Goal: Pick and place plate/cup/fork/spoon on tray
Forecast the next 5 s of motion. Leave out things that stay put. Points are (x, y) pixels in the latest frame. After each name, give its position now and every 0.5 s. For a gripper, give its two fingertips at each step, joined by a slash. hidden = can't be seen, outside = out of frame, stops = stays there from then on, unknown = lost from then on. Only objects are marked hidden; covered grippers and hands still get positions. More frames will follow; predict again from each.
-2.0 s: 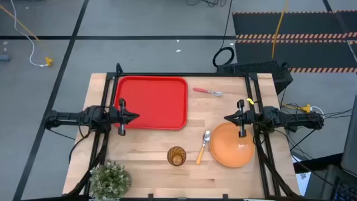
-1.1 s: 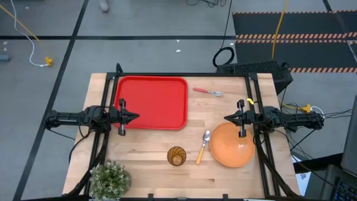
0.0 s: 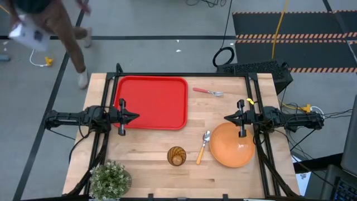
robot's left gripper: (139, 116)/(139, 116) (139, 114)/(139, 115) (139, 113)/(139, 113) (133, 106)/(133, 106) (129, 92)/(129, 92) (128, 78)/(128, 78) (134, 70)/(133, 71) (154, 86)/(154, 87) (168, 96)/(168, 97) (174, 98)/(174, 98) (177, 124)/(177, 126)
robot's right gripper: (224, 118)/(224, 118) (224, 118)/(224, 118) (224, 118)/(224, 118) (224, 118)/(224, 118) (224, 118)/(224, 118) (224, 118)/(224, 118) (224, 118)/(224, 118) (228, 114)/(228, 114) (241, 100)/(241, 100) (237, 90)/(237, 90) (221, 109)/(221, 109)

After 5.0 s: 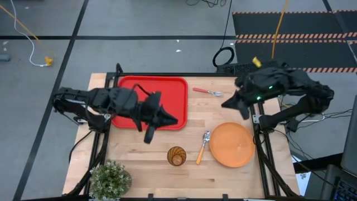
amber glass cup: (177, 156) (177, 156) (177, 156) (177, 156) (177, 156) (176, 149) (174, 140) (173, 131) (170, 106) (158, 73) (142, 63)
robot's left gripper: (178, 122)/(177, 124) (175, 161)/(172, 170) (177, 167)/(175, 176) (175, 160)/(173, 169) (173, 157)/(170, 164) (173, 162)/(172, 164) (175, 160)/(174, 161) (171, 143)/(171, 143) (169, 108)/(169, 108) (159, 76)/(159, 76) (146, 58)/(146, 58)
robot's right gripper: (222, 107)/(222, 107) (224, 123)/(224, 123) (231, 125)/(231, 125) (233, 125)/(233, 125) (232, 124)/(232, 124) (232, 124)/(232, 124) (232, 124)/(232, 124) (231, 123)/(231, 123) (226, 123)/(226, 123) (225, 125)/(225, 125) (222, 118)/(222, 118)

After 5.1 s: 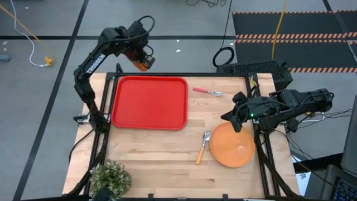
amber glass cup: (139, 61) (122, 79) (123, 81) (124, 78) (125, 77) stops
robot's left gripper: (143, 59)/(143, 59) (128, 78)/(128, 78) (129, 79)/(129, 79) (129, 77)/(129, 77) (129, 74)/(130, 75) (128, 73)/(131, 74) (129, 74)/(132, 76) (123, 73)/(131, 75) (123, 72)/(129, 73) (131, 78)/(136, 79) (138, 83)/(143, 84)
robot's right gripper: (221, 116)/(221, 116) (219, 109)/(219, 109) (219, 108)/(219, 108) (219, 104)/(219, 104) (219, 103)/(219, 103) (219, 103)/(219, 103) (219, 103)/(219, 103) (223, 105)/(225, 103) (235, 107)/(239, 104) (230, 125)/(233, 118) (223, 125)/(225, 117)

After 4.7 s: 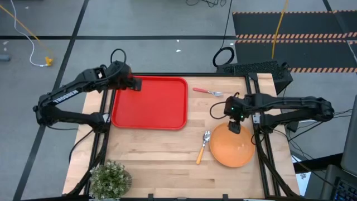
orange plate: (232, 145) (232, 145) (232, 145) (229, 146) (222, 147) (211, 141) (187, 125) (166, 113) (156, 106) (153, 91) (152, 84)
robot's left gripper: (134, 81)/(139, 82) (141, 83)/(146, 84) (142, 84)/(147, 86) (142, 84)/(146, 86) (142, 84)/(146, 86) (142, 84)/(146, 86) (146, 84)/(149, 86) (145, 80)/(148, 83) (138, 73)/(141, 76) (136, 63)/(139, 67) (131, 54)/(135, 59)
robot's right gripper: (227, 126)/(229, 119) (223, 125)/(225, 118) (222, 126)/(223, 119) (223, 126)/(223, 123) (222, 126)/(222, 126) (217, 121)/(217, 121) (203, 110)/(203, 110) (184, 104)/(184, 104) (173, 104)/(173, 104) (172, 90)/(172, 90) (168, 88)/(168, 88)

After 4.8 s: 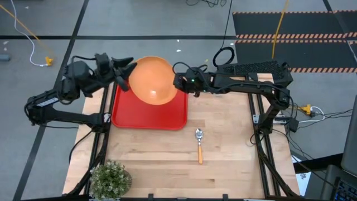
orange plate: (153, 80) (150, 88) (147, 96) (147, 98) (147, 98) (148, 98) (147, 101) stops
robot's left gripper: (134, 58)/(137, 63) (132, 55)/(135, 60) (132, 56)/(135, 60) (132, 56)/(135, 61) (132, 56)/(135, 61) (132, 56)/(135, 61) (132, 56)/(135, 61) (132, 56)/(136, 61) (134, 62)/(138, 66) stops
robot's right gripper: (176, 86)/(176, 86) (165, 94)/(165, 94) (167, 95)/(167, 95) (167, 96)/(167, 96) (167, 96)/(167, 96) (166, 98)/(167, 98) (165, 98)/(167, 99) (170, 93)/(174, 93) (188, 87)/(192, 86) (199, 80)/(201, 77) (205, 90)/(205, 87)

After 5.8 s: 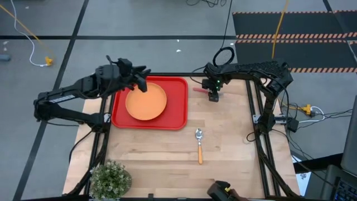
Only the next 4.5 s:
fork with pink handle: (208, 92) (208, 92) (208, 92) (210, 92) (202, 90) (190, 95) (183, 97) (183, 96) stops
robot's left gripper: (146, 67)/(151, 70) (144, 63)/(148, 65) (143, 62)/(148, 65) (144, 62)/(148, 65) (145, 73)/(148, 72) (148, 82)/(153, 79) (158, 93)/(165, 92) (169, 92)/(175, 90) (173, 93)/(176, 92) (174, 92)/(175, 92)
robot's right gripper: (209, 97)/(209, 91) (209, 99)/(210, 94) (210, 97)/(211, 95) (211, 93)/(211, 92) (206, 90)/(206, 90) (192, 96)/(192, 96) (186, 101)/(186, 101) (187, 98)/(187, 98) stops

